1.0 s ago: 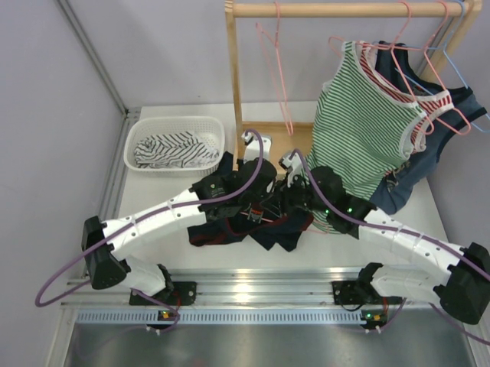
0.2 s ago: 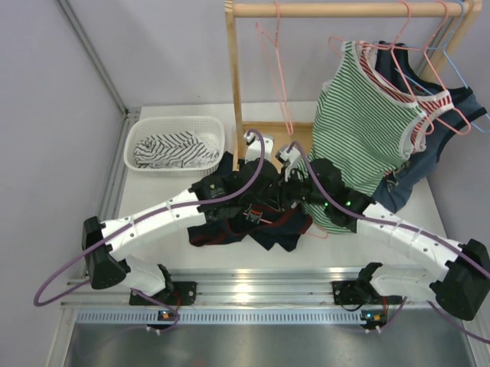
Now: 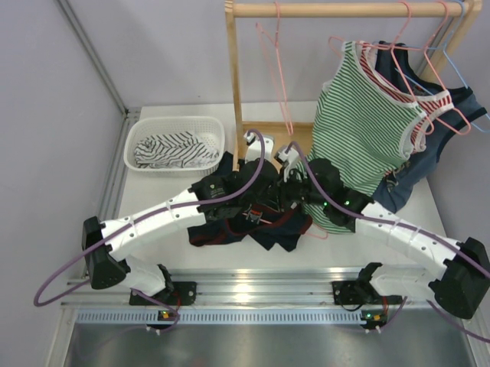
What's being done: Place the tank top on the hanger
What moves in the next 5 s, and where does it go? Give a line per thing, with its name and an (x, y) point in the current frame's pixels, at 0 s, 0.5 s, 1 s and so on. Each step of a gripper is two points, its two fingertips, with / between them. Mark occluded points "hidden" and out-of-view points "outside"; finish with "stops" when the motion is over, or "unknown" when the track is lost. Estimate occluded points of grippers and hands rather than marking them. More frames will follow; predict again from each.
navy tank top with red trim and number 23: (248, 211) (248, 211) (248, 211) (250, 210) (252, 207) (260, 201) (270, 192) (291, 178) (313, 150) (313, 141) (308, 140)
pink wire hanger: (275, 209) (274, 209) (276, 209) (286, 204) (293, 205) (307, 194) (322, 179) (344, 150) (366, 107) (366, 84) (355, 74)
robot's left gripper: (261, 177)/(262, 177) (260, 177)/(261, 177) (255, 173)/(267, 176) (247, 162)/(269, 166) (232, 144)/(255, 146) (231, 144)/(254, 146) stops
robot's right gripper: (257, 199)/(259, 196) (258, 198)/(258, 198) (259, 196)/(259, 196) (267, 191)/(267, 191) (282, 195)/(283, 195) (298, 181)/(298, 181) (318, 168)/(318, 167) (345, 135)/(345, 135) (369, 89)/(369, 89) (372, 54)/(372, 54) (349, 49)/(349, 49)

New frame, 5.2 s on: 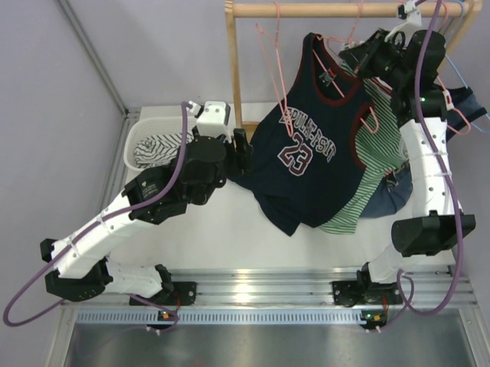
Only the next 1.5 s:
robot's left gripper: (228, 145)/(250, 147) (227, 146)/(250, 148) (227, 146)/(249, 148) (223, 157)/(245, 159)
robot's right gripper: (340, 53)/(340, 53) (338, 60)/(345, 61) (356, 67)/(378, 72) (320, 155)/(342, 152)

